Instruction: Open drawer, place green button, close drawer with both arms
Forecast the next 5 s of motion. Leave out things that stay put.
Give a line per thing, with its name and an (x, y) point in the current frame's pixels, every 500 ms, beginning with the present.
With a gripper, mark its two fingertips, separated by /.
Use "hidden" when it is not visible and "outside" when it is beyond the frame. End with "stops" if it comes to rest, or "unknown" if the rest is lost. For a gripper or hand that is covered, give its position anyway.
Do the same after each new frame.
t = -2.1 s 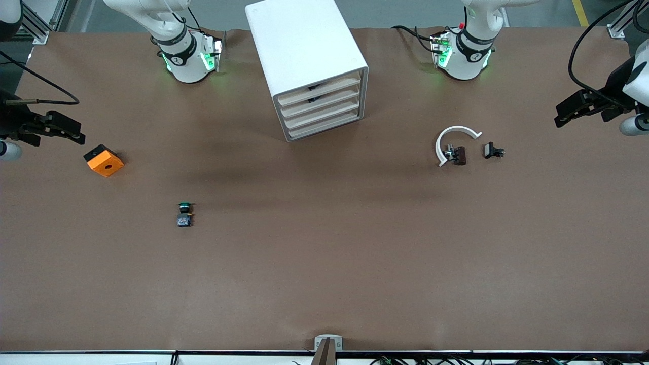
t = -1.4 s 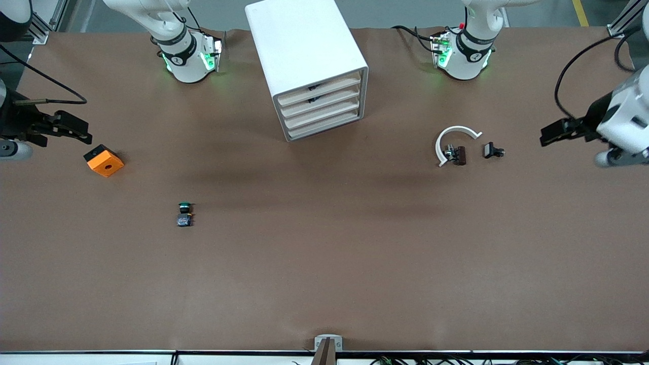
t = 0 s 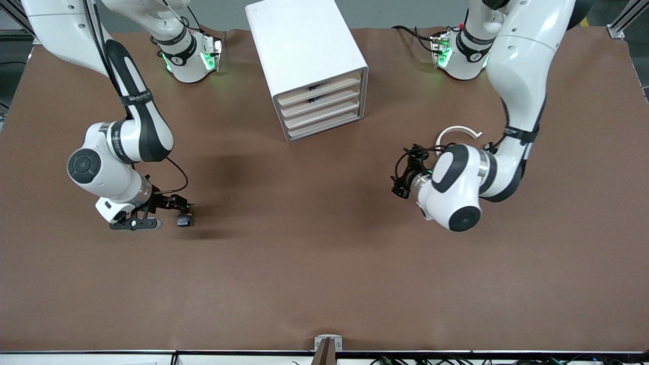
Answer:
green push button: (185, 214) (185, 214) (185, 214) (185, 214) (185, 215) (186, 209) (223, 180) (274, 158) (316, 150) (335, 147) (335, 147)
white drawer: (316, 97) (316, 97) (316, 97) (316, 97) (318, 101) (325, 117) (332, 133) stops
robot's left gripper: (393, 175)/(405, 149) (361, 157)/(364, 133) (336, 136)/(336, 118) (322, 117)/(321, 105) (320, 110)/(320, 108) (334, 135)/(333, 134) (342, 157)/(342, 151) (362, 191)/(359, 169) (405, 219)/(406, 189) (433, 212)/(451, 186) (429, 206)/(456, 190)
robot's right gripper: (155, 210)/(182, 209) (164, 220)/(191, 219) (167, 220)/(194, 218) (172, 220)/(192, 219) (177, 223)/(188, 222) (173, 225)/(185, 224) (201, 186)/(214, 188) (283, 147)/(293, 155) (322, 145)/(328, 154) (327, 143)/(333, 154) (315, 131)/(329, 156)

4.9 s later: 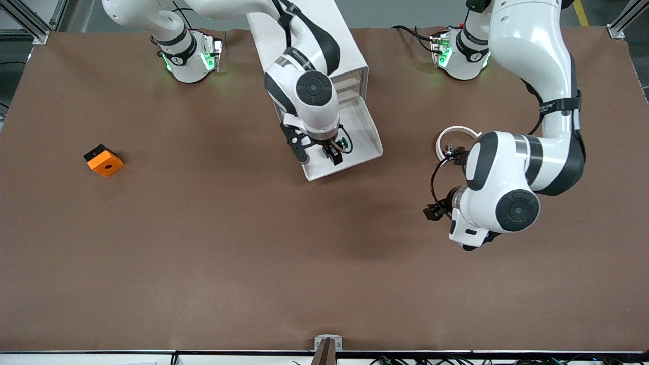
green push button: (335, 147) (335, 147) (332, 141) (327, 130) (322, 122) hidden hidden hidden hidden hidden hidden
white drawer: (334, 137) (334, 137) (331, 131) (326, 119) (319, 104) (316, 97) stops
robot's left gripper: (432, 206)/(459, 189) (393, 201)/(418, 189) (357, 179)/(381, 170) (336, 158)/(361, 151) (318, 134)/(342, 126) (315, 130)/(338, 121) (313, 127)/(336, 119) (339, 168)/(362, 154) (436, 207)/(460, 187) (511, 188)/(542, 172) (536, 142)/(575, 135)
robot's right gripper: (320, 134)/(334, 158) (259, 120)/(280, 147) (173, 128)/(205, 143) (114, 141)/(147, 145) (98, 154)/(134, 156) (92, 155)/(129, 156) (75, 139)/(115, 141) (78, 144)/(120, 141) (49, 141)/(91, 136) (39, 129)/(84, 124) (34, 121)/(79, 120)

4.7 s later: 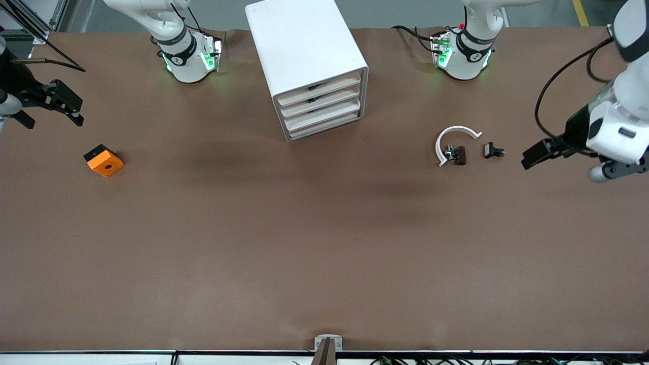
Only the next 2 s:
robot's left gripper: (526, 164)/(561, 152) (537, 128)/(578, 123) (532, 121)/(574, 117) (535, 123)/(576, 118) (539, 123)/(580, 118)

